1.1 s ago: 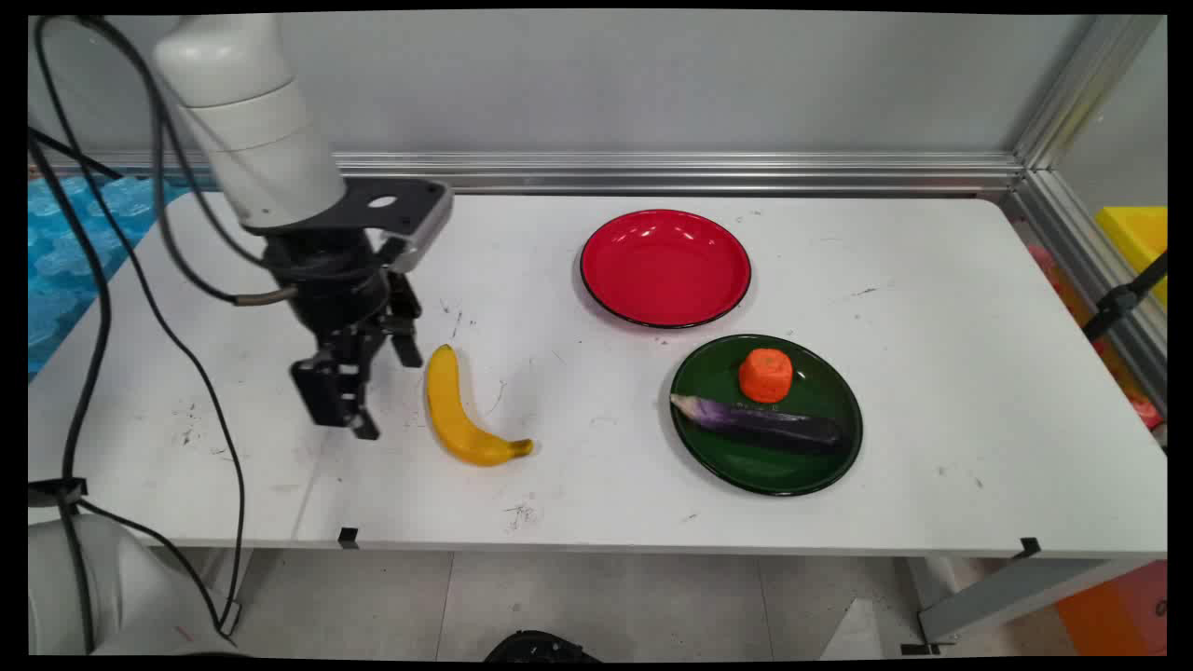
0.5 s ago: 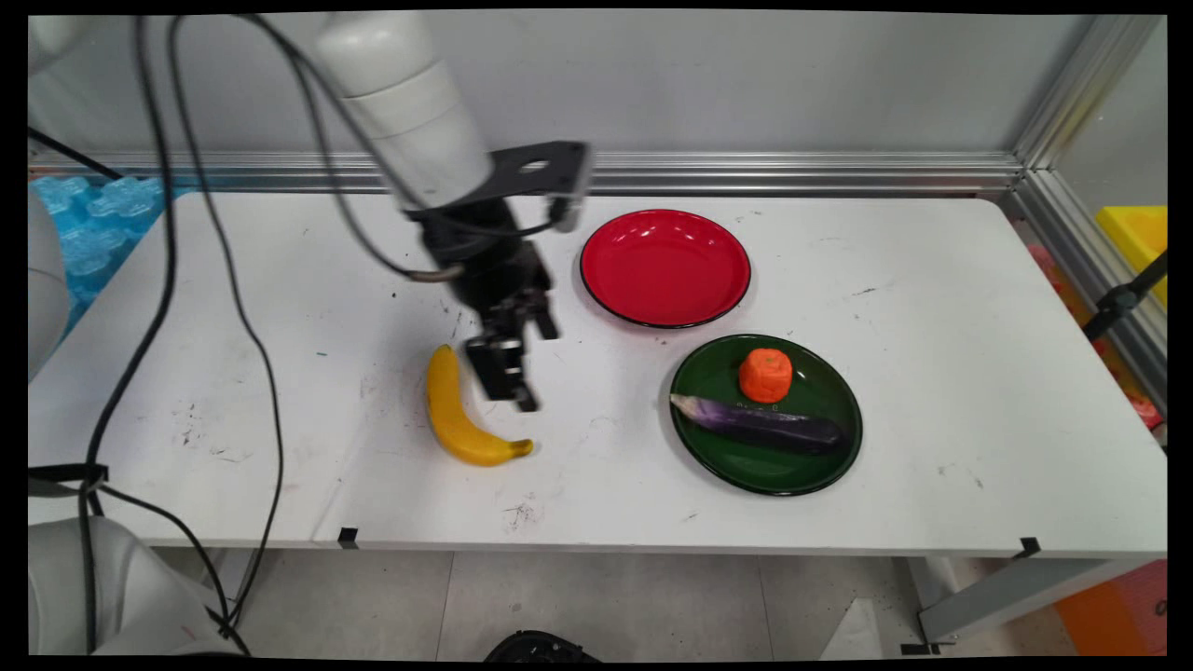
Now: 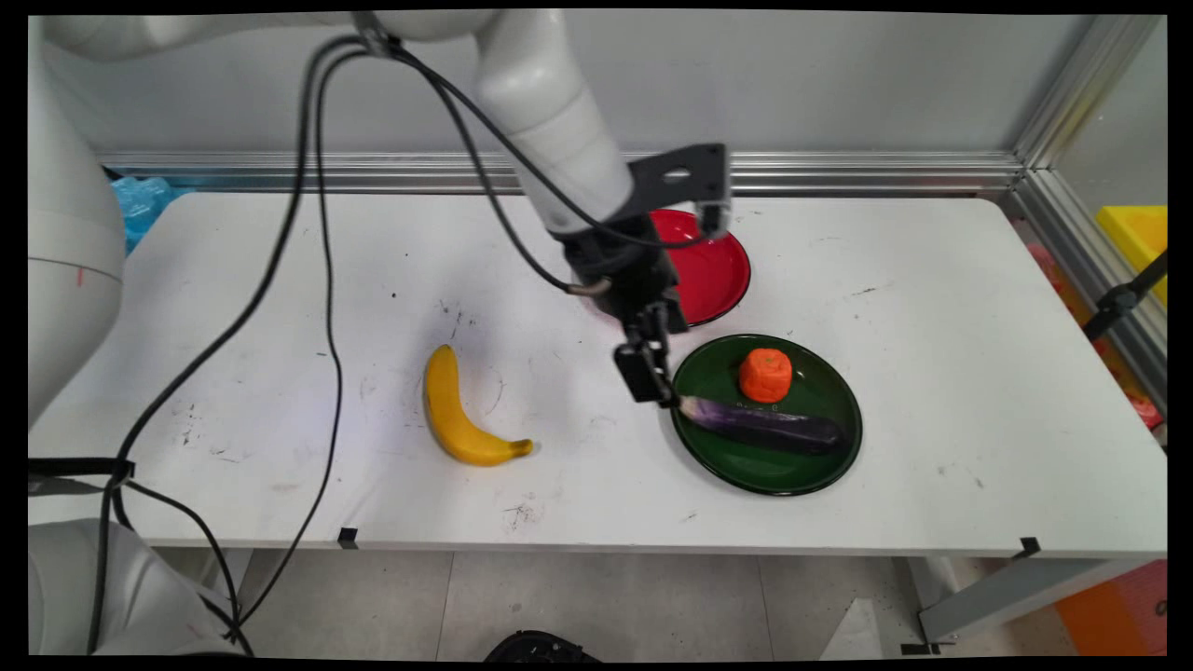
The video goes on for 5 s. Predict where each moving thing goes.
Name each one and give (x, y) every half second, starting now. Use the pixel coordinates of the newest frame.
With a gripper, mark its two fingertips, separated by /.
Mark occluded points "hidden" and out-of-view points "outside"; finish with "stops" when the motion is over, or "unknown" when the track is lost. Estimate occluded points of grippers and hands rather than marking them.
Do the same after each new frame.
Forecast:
purple eggplant: (761, 425) (761, 425) (761, 425) (761, 425) (761, 425) (760, 426) (763, 418) (770, 376) (762, 313) (735, 268) (708, 269)
black robot gripper: (669, 404)/(678, 332) (725, 430)/(728, 358) (745, 448)/(747, 377) (751, 453)/(752, 386) (754, 460)/(753, 394) (749, 450)/(747, 411) (747, 433)/(747, 403) (753, 388)/(752, 359) (749, 323)/(747, 297) (722, 278)/(718, 254) (696, 279)/(694, 255)

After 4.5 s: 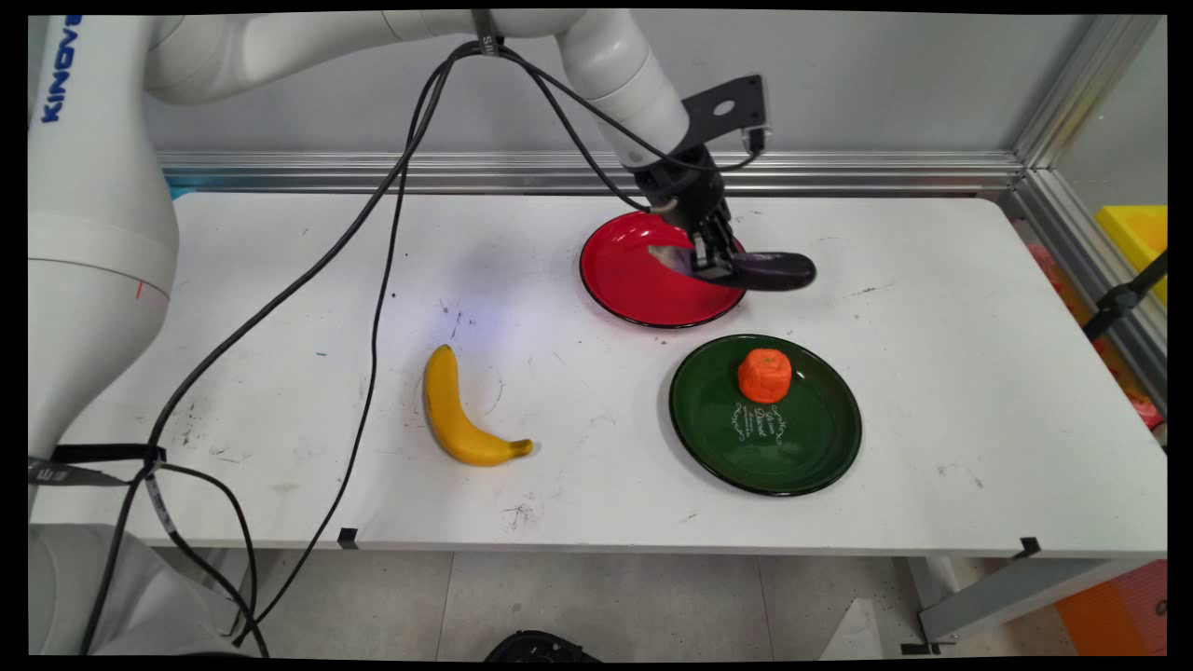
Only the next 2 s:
purple eggplant: (736, 268) (709, 269) (682, 270) (671, 275) (665, 283)
black robot gripper: (723, 278)/(719, 254) (698, 279)/(695, 255) (673, 280)/(671, 257) (662, 282)/(660, 260) (662, 295)/(660, 252)

